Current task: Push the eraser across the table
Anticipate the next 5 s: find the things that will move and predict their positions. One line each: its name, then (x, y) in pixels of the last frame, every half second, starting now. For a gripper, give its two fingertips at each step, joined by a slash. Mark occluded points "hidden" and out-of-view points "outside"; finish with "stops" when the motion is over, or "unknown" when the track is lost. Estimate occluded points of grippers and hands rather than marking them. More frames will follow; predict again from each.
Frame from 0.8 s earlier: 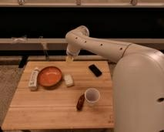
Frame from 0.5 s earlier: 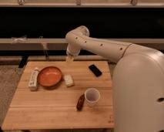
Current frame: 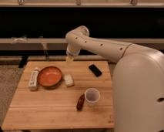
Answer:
robot's right gripper: (67, 66)/(72, 53) (67, 66)/(72, 53) (67, 66)/(72, 53) (67, 66)/(72, 53) (68, 66)/(73, 53) (77, 63)/(83, 52) (87, 63)/(94, 53) (94, 62)/(97, 59) (100, 62)/(101, 61) (101, 65)/(102, 64) (99, 67)/(99, 66)

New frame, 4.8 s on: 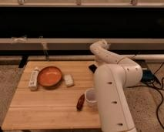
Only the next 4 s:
black eraser: (95, 70) (93, 72) (91, 73) (89, 76) (86, 79) (84, 83) (81, 88) (80, 89) (80, 89)
robot's right gripper: (100, 66)/(100, 65) (96, 68)/(97, 68) (92, 70)/(93, 69) (90, 72)/(90, 71) (87, 76)/(87, 75) (84, 80)/(85, 79) (81, 84)/(82, 83) (79, 85)/(79, 84) (78, 82)/(80, 79)

